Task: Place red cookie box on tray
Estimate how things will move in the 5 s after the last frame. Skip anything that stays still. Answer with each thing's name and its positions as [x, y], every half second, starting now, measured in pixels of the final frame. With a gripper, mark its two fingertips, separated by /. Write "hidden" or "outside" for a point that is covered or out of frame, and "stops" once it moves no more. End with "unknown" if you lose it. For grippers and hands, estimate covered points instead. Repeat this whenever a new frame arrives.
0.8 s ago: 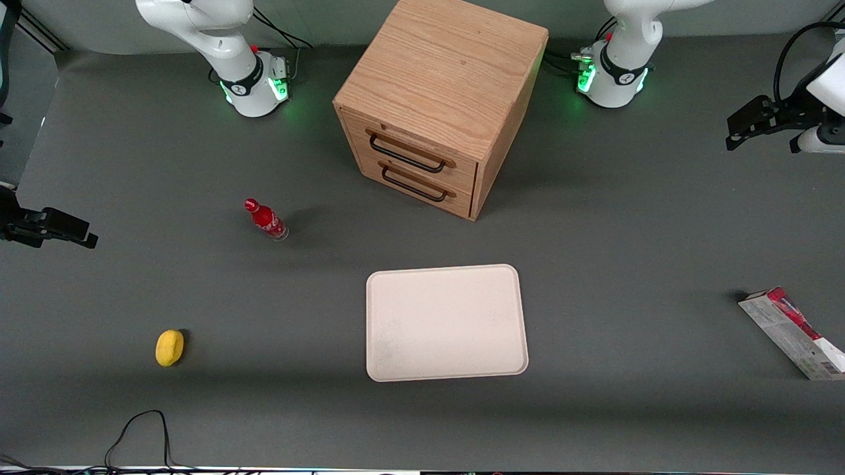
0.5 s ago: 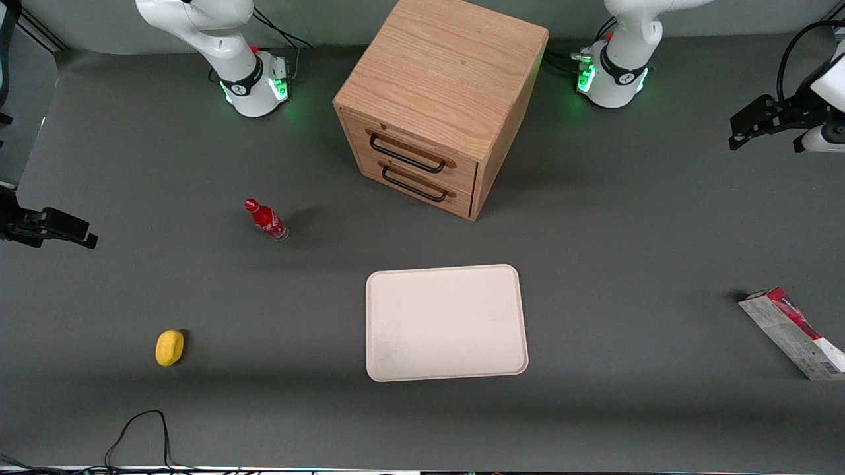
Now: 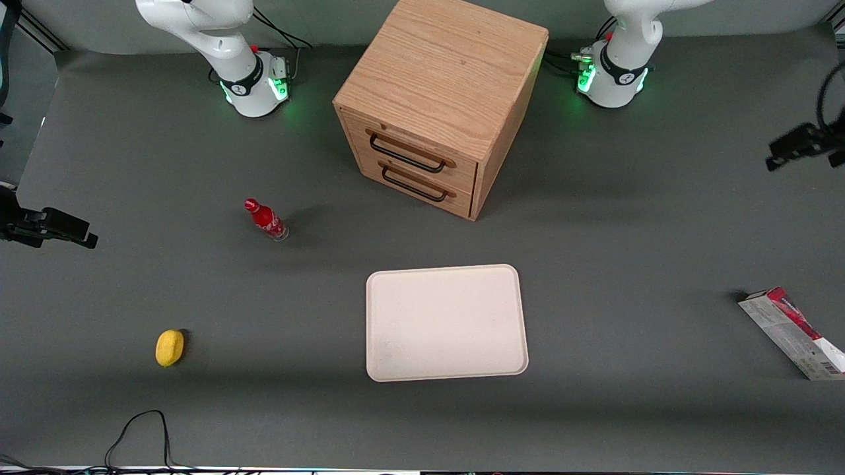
red and white cookie box: [795, 334] [795, 334] [795, 334] [795, 334] [792, 334] [801, 329] [736, 315] [622, 297] [535, 294] [508, 304] [502, 310]
gripper: [768, 168]/[826, 164] [819, 261]/outside [830, 340]/outside [795, 358]/[829, 340] [788, 343]/[795, 339] [800, 334]/[803, 333] [769, 311]/[773, 311] [629, 287]/[632, 287] [527, 302]/[530, 302] [503, 309]/[505, 309] [498, 314]/[504, 314]

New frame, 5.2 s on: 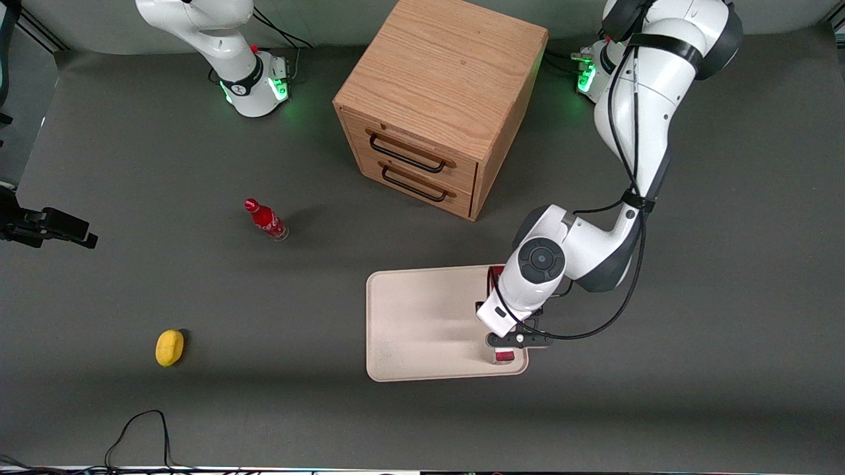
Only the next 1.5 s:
gripper: [491, 319]/[511, 319] [517, 324]/[560, 320] [633, 273]/[684, 264] [731, 202]/[789, 199]

